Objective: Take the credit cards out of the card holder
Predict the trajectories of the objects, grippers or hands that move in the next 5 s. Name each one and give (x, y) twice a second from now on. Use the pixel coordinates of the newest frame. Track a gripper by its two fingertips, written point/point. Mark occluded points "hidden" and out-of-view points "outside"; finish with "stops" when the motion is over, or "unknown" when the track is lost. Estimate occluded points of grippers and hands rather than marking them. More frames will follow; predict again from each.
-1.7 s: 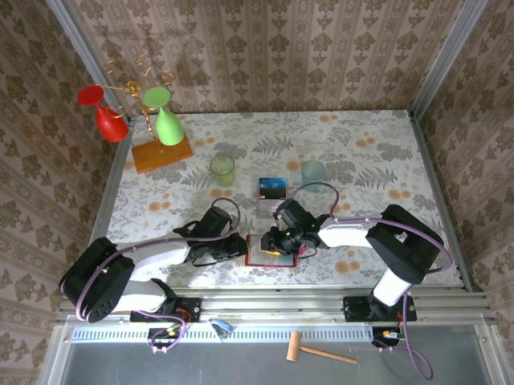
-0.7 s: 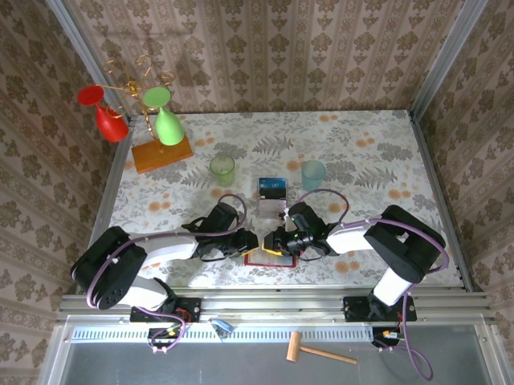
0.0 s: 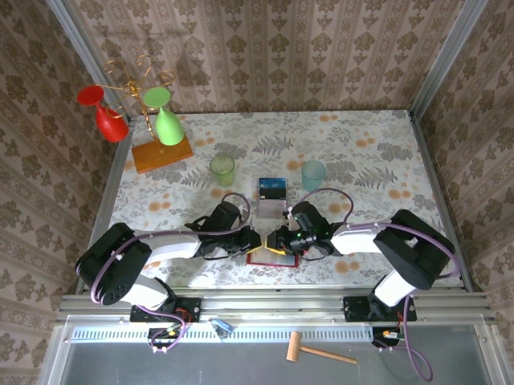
robot's left gripper: (259, 245)/(262, 244) (264, 240)/(269, 238) (274, 240)/(283, 235) (282, 243)/(293, 238) (283, 242)/(294, 237) (272, 239)/(282, 234) (258, 241)/(267, 235) (252, 245)/(261, 240) (250, 248)/(259, 243) stops
robot's right gripper: (266, 245)/(271, 247) (281, 235)/(287, 238) (296, 232)/(303, 234) (302, 234)/(309, 237) (301, 236)/(308, 239) (293, 238)/(300, 241) (272, 241)/(279, 243) (265, 244)/(271, 246) (263, 247)/(269, 248) (266, 249)/(272, 250) (267, 245)/(273, 246)

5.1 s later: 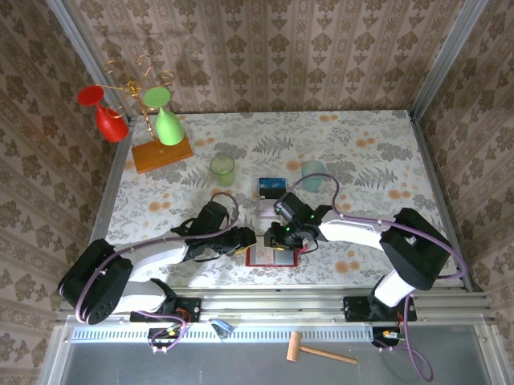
pale pink credit card: (264, 249) (264, 249) (264, 249) (264, 249) (264, 249) (264, 249) (264, 249) (265, 249) (270, 249) (277, 249) (279, 249)
robot's right gripper: (267, 245)/(273, 246) (268, 246)/(274, 247) (269, 246)/(275, 248) (268, 247)/(274, 248) (269, 247)/(274, 248) (269, 246)/(275, 248) (269, 247)/(274, 248) (268, 248)/(271, 249) (274, 245)/(275, 245) (282, 246)/(282, 246) (282, 244)/(283, 245)

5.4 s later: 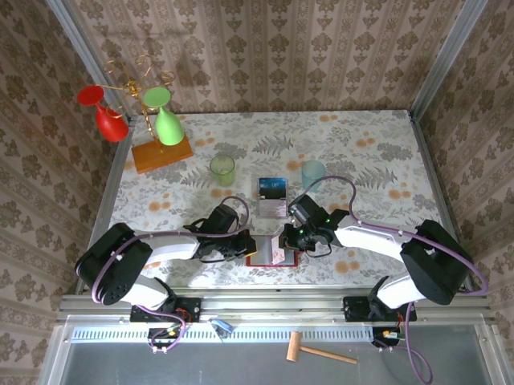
pale pink credit card: (278, 249) (278, 247) (279, 242) (280, 219) (280, 199) (276, 198) (274, 201) stops
robot's left gripper: (256, 250)/(256, 250) (256, 250)/(256, 250) (255, 250)/(255, 250) (247, 246)/(251, 244) (228, 238)/(236, 234) (216, 244)/(224, 238) (211, 246)/(219, 240) (194, 246)/(215, 233) (166, 225)/(192, 215) (143, 203)/(171, 194) (142, 193)/(170, 186)
robot's right gripper: (281, 246)/(282, 246) (280, 247)/(281, 247) (281, 239)/(281, 239) (284, 220)/(284, 220) (283, 191)/(283, 191) (277, 192)/(277, 192) (274, 197)/(274, 197) (277, 202)/(279, 192) (306, 205)/(324, 184) (335, 191)/(363, 185) (344, 177)/(372, 177)

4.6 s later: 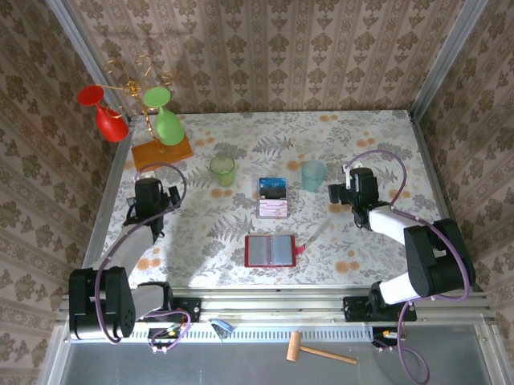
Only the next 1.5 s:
robot's left gripper: (141, 199)/(169, 192) (144, 190)/(172, 184) (154, 185)/(182, 184) (157, 182)/(184, 182)
robot's right gripper: (336, 186)/(364, 181) (344, 177)/(372, 177) stops

